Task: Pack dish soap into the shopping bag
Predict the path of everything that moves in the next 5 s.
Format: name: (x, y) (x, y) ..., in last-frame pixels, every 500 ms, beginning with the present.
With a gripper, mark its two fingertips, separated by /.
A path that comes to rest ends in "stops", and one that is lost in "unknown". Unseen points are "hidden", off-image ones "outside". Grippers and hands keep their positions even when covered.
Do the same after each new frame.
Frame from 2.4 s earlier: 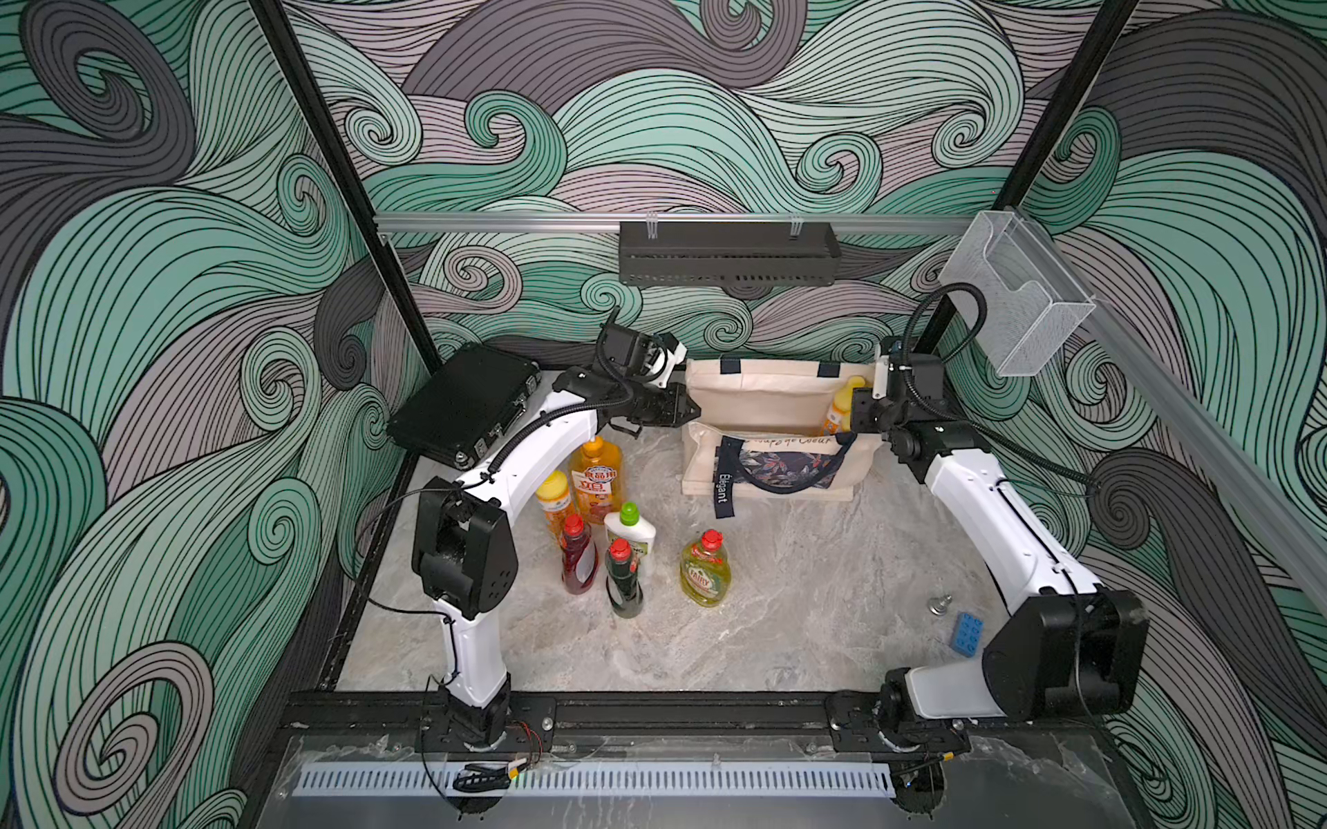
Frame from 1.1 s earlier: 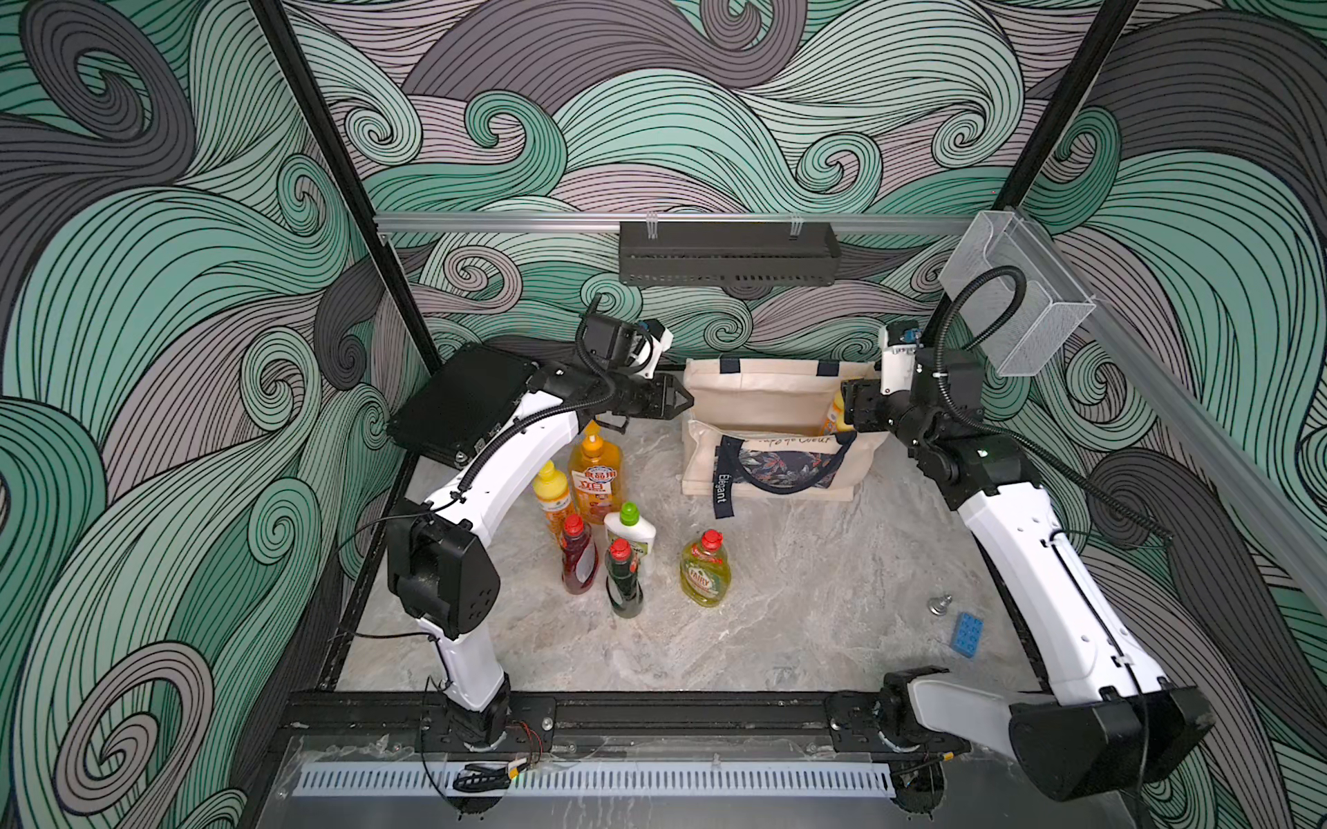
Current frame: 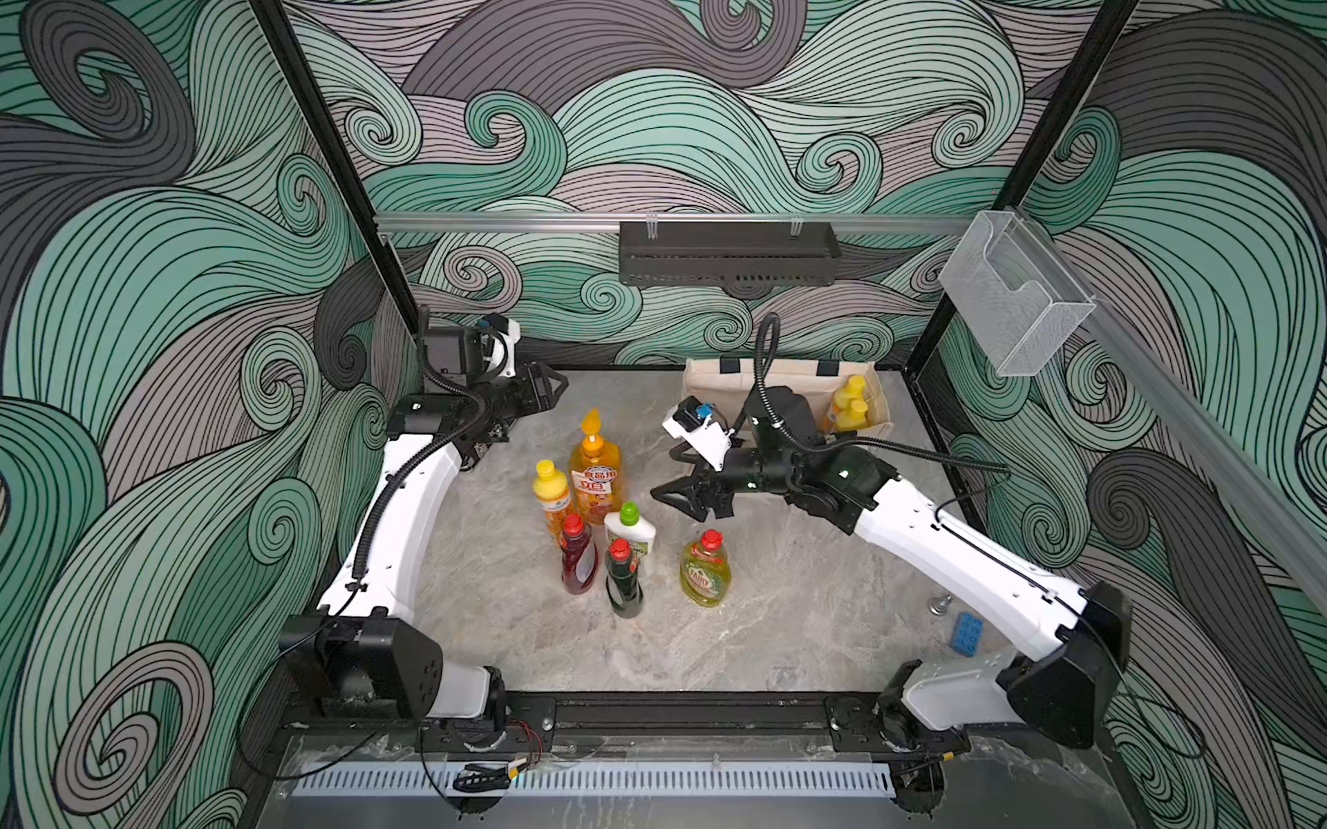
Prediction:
large orange pump soap bottle: (597, 475) (597, 475) (597, 475) (597, 475) (597, 475) (597, 475) (597, 475) (596, 476) (601, 475) (619, 469) (637, 463)
robot's right gripper: (653, 494)/(671, 456) (620, 496)/(637, 461) (598, 477)/(614, 443) (588, 477)/(604, 445) (577, 463)/(591, 435) (580, 460)/(591, 438) (581, 452)/(589, 438) (581, 452)/(589, 437) (585, 448)/(595, 433) (601, 441)/(612, 427) (621, 435)/(632, 421)

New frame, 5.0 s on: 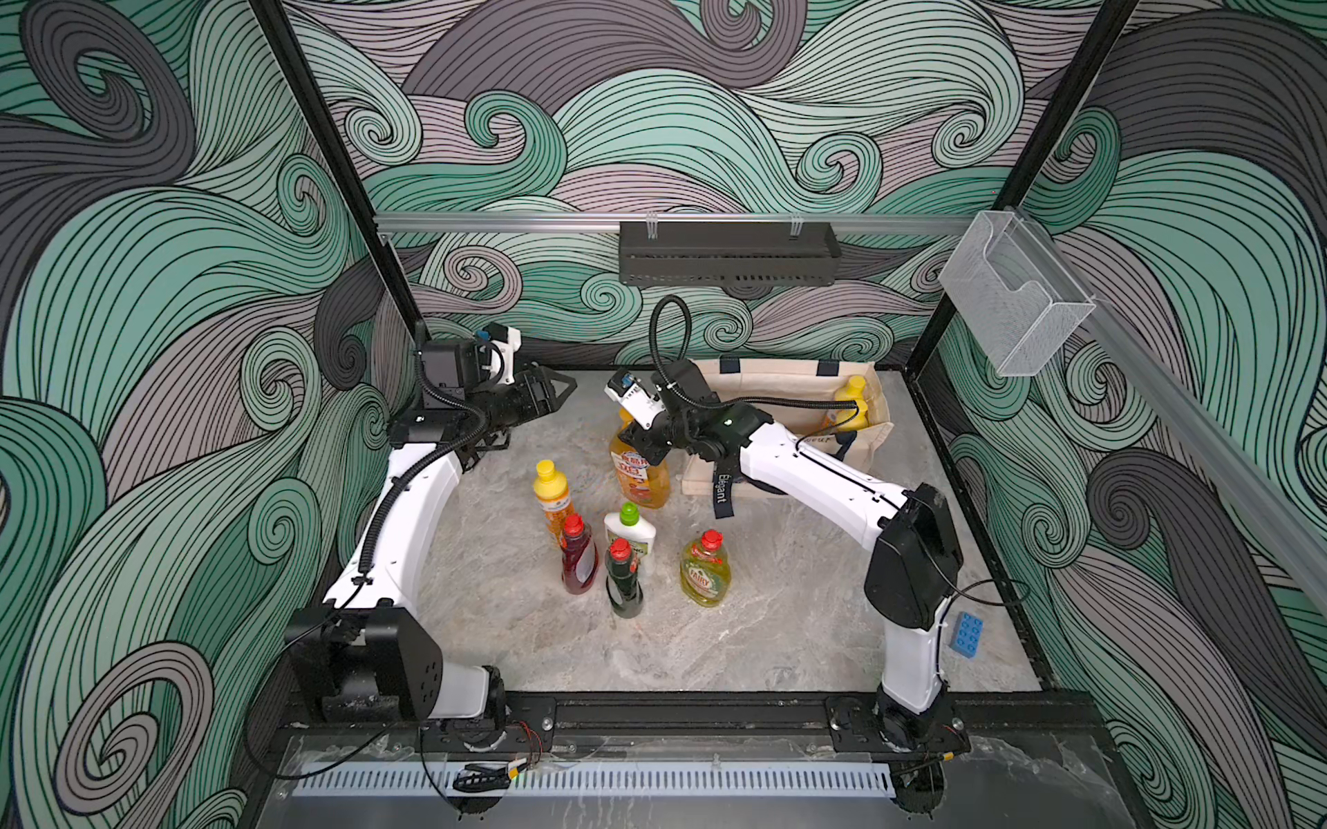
large orange pump soap bottle: (639, 462) (648, 449) (651, 422) (649, 386) (653, 368) (671, 352) (696, 341) (747, 350) (787, 364) (804, 380) (813, 388)
robot's left gripper: (550, 394)/(575, 383) (556, 394)/(581, 384) (566, 396)/(591, 387) (574, 398)/(598, 389) (585, 398)/(609, 391) (588, 399)/(612, 392) (607, 399)/(631, 394) (647, 397)/(672, 396) (668, 398)/(694, 398) (674, 397)/(699, 397) (680, 397)/(701, 397)
robot's right gripper: (622, 435)/(633, 421) (632, 422)/(644, 408) (634, 385)/(647, 371) (635, 347)/(650, 333) (638, 333)/(653, 318) (649, 320)/(665, 305) (678, 299)/(695, 284) (749, 301)/(769, 287) (766, 319)/(786, 308) (798, 327)/(819, 318) (802, 334)/(823, 327)

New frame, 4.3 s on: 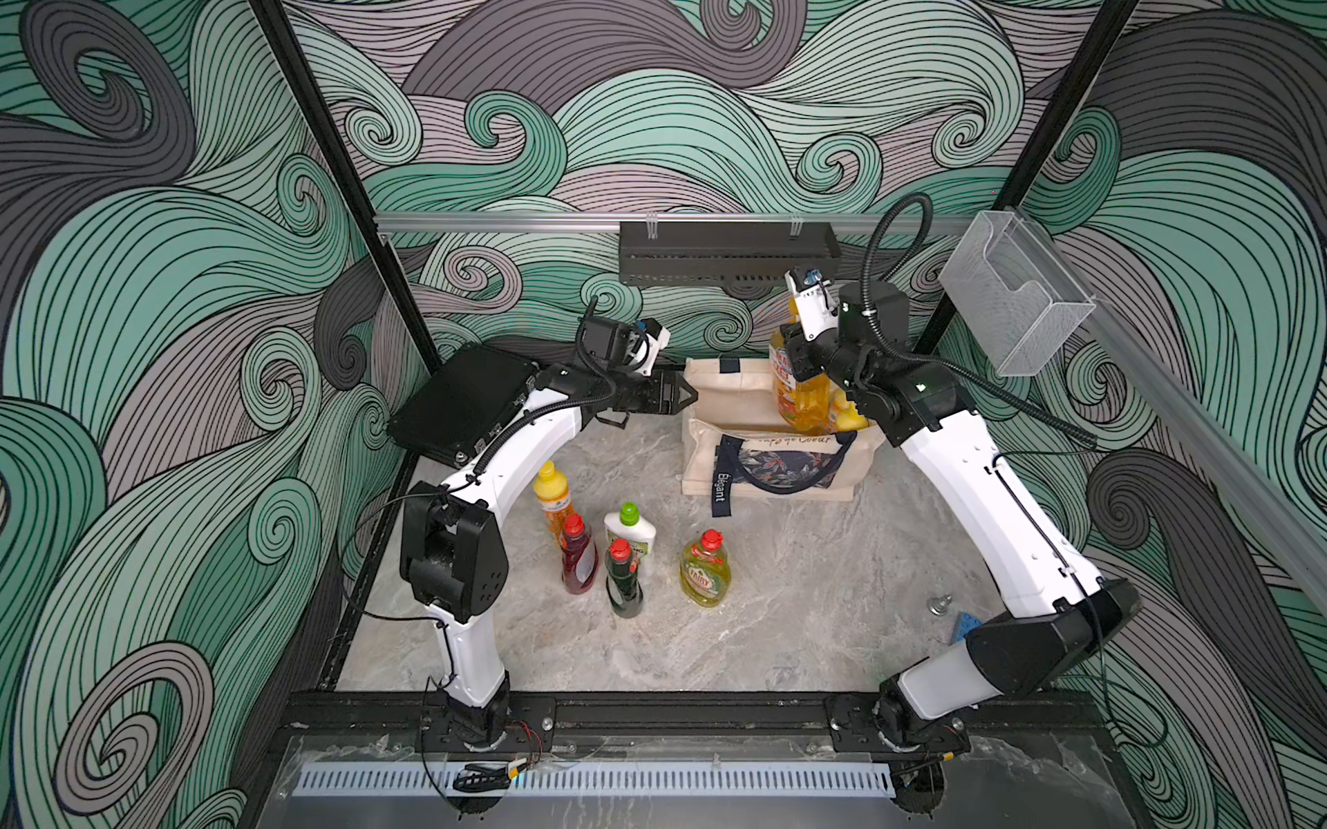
large orange pump soap bottle: (800, 377) (810, 385) (818, 393) (824, 400) (824, 405) (822, 412) (819, 421) stops
robot's right gripper: (786, 326)/(806, 317) (803, 331)/(823, 323) (805, 343)/(826, 337) (815, 346)/(836, 341) (823, 356)/(844, 353) (820, 372)/(840, 370) (819, 379)/(838, 378) (814, 386)/(834, 384) (811, 394)/(830, 393) (813, 392)/(839, 391) (821, 378)/(858, 377)

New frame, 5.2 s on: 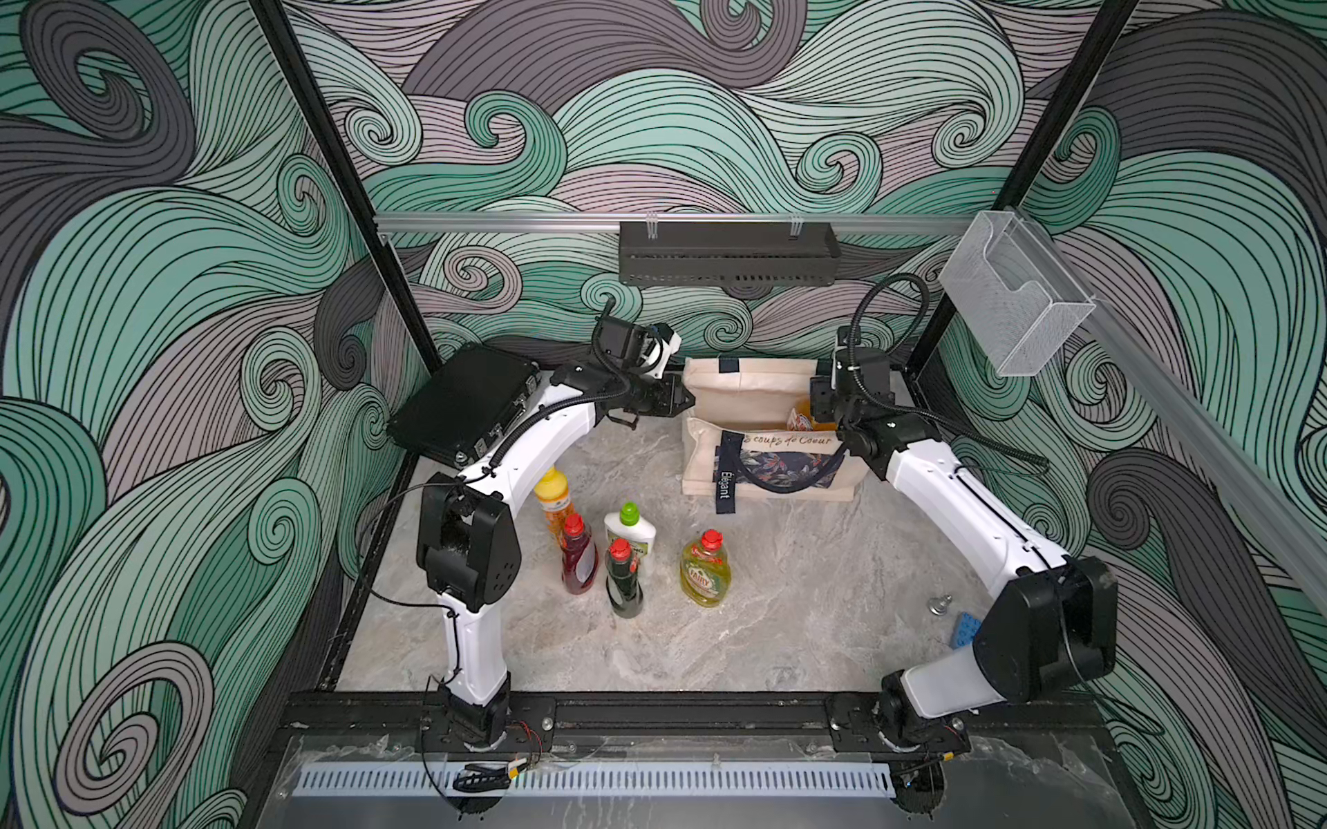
robot's left gripper: (687, 402)/(695, 402) (635, 386)/(657, 386) (552, 389)/(594, 382) (485, 406)/(534, 389) (477, 413)/(525, 393) (466, 417)/(515, 393) (470, 416)/(515, 390) (475, 413)/(518, 387) stops
robot's right gripper: (822, 383)/(860, 381) (823, 365)/(871, 360) (746, 397)/(789, 377) (652, 466)/(674, 422) (596, 521)/(607, 473) (565, 504)/(576, 466) (549, 495)/(561, 462) (540, 487)/(550, 457) (538, 486)/(548, 457) (532, 486)/(541, 462) (531, 485)/(538, 466)

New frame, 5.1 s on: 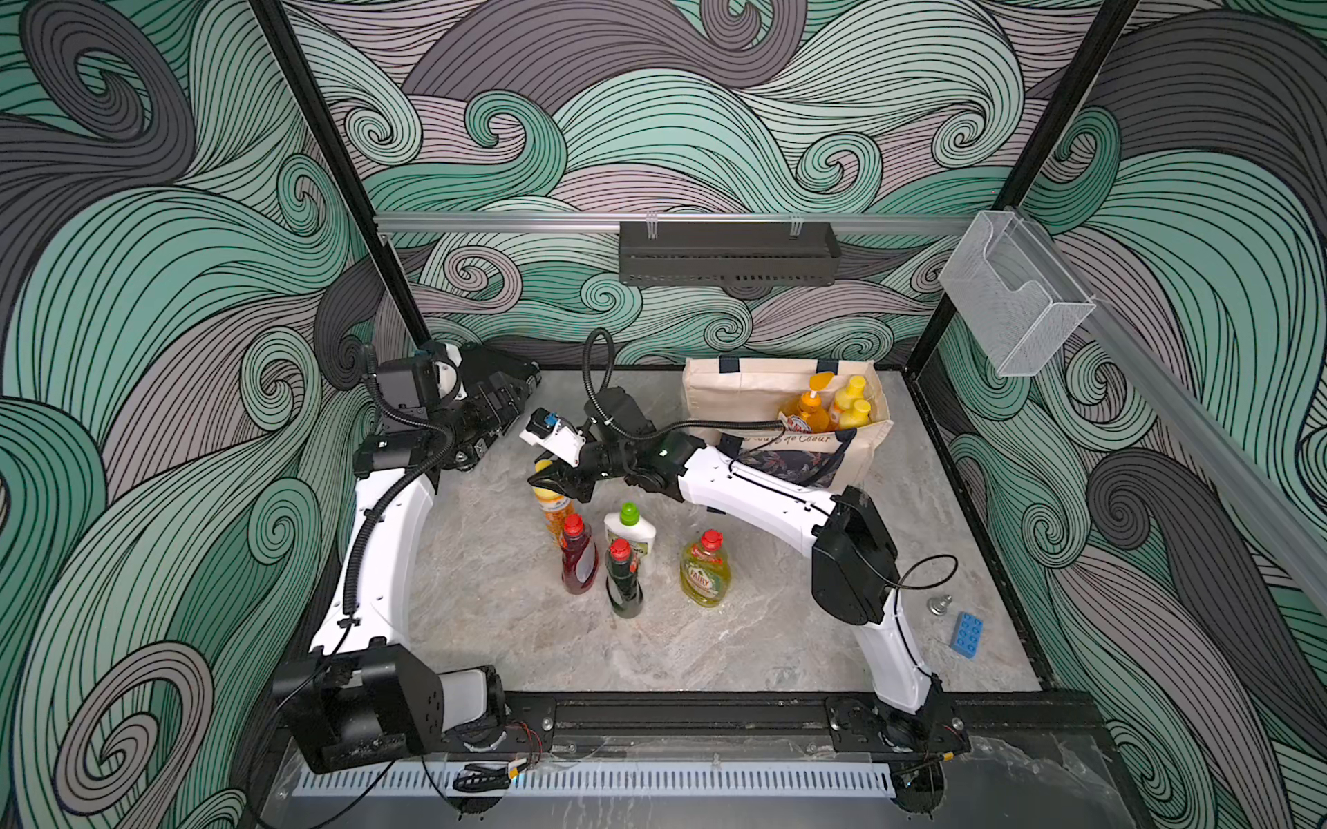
slim orange bottle with yellow cap: (556, 502) (556, 502) (563, 496) (589, 477) (617, 456) (639, 449) (658, 465) stops
robot's left gripper: (483, 412)/(524, 387) (483, 412)/(525, 387) (483, 412)/(525, 387) (488, 411)/(528, 386) (509, 405)/(547, 384) (529, 407)/(566, 387) (555, 407)/(592, 391) stops
robot's right gripper: (531, 483)/(537, 466) (533, 480)/(538, 466) (541, 475)/(546, 461) (569, 453)/(576, 440) (597, 428)/(606, 416) (624, 423)/(633, 413) (642, 431)/(651, 421) (647, 434)/(657, 425) (643, 421)/(663, 403) (661, 438)/(685, 414) (651, 448)/(672, 424)

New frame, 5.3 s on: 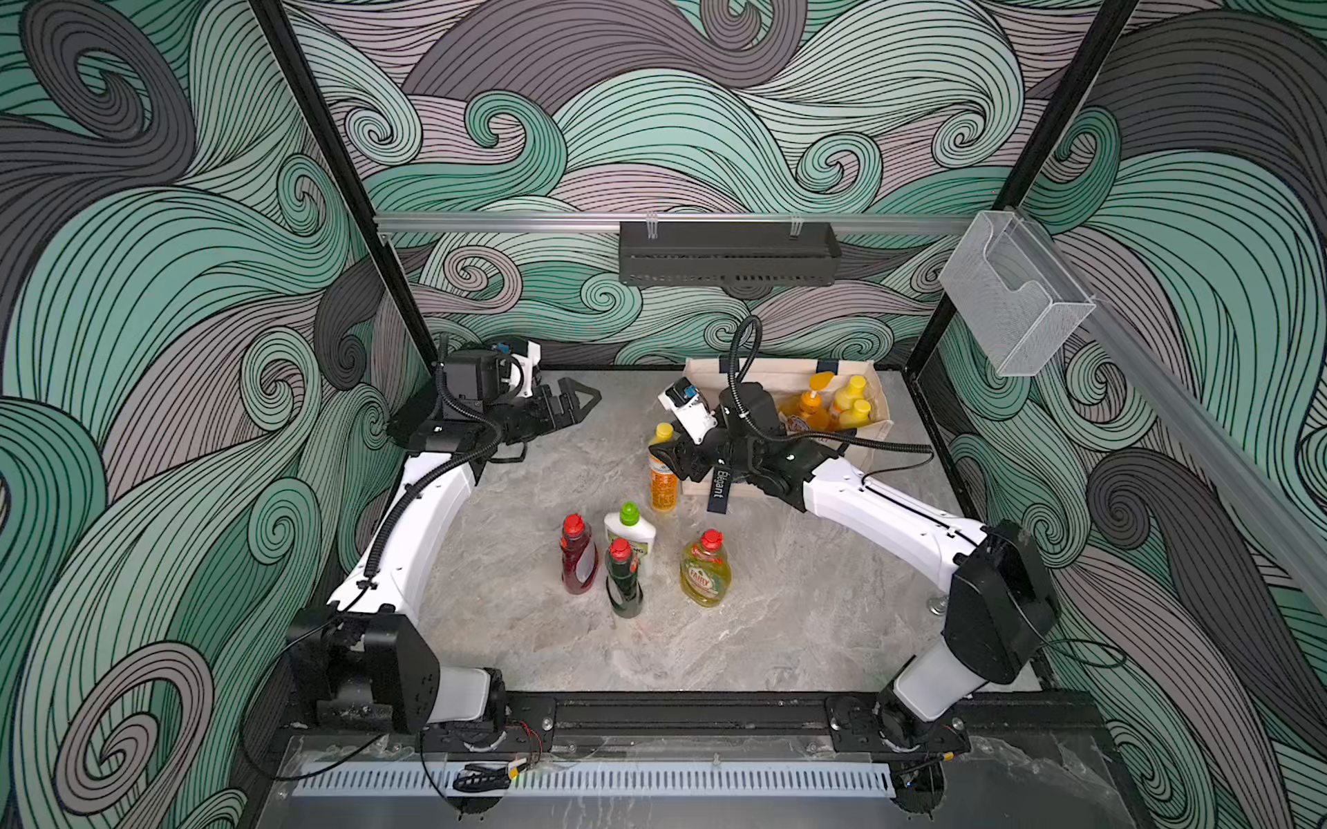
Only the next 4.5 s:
slim orange bottle with yellow cap: (663, 468) (663, 468) (663, 468) (666, 468) (671, 461) (672, 431) (674, 406) (677, 379) (683, 358) (706, 344)
robot's left gripper: (562, 411)/(599, 396) (563, 412)/(599, 396) (563, 412)/(599, 396) (563, 412)/(600, 397) (571, 414)/(608, 400) (575, 416)/(613, 403) (589, 419)/(627, 407) (593, 416)/(632, 406) (606, 417)/(645, 409) (623, 410)/(662, 404)
robot's right gripper: (651, 450)/(671, 427) (648, 440)/(664, 424) (651, 439)/(660, 429) (652, 437)/(662, 428) (658, 433)/(667, 423) (657, 400)/(668, 389) (660, 363)/(671, 352) (663, 344)/(675, 332) (669, 319)/(682, 307) (691, 308)/(706, 297)

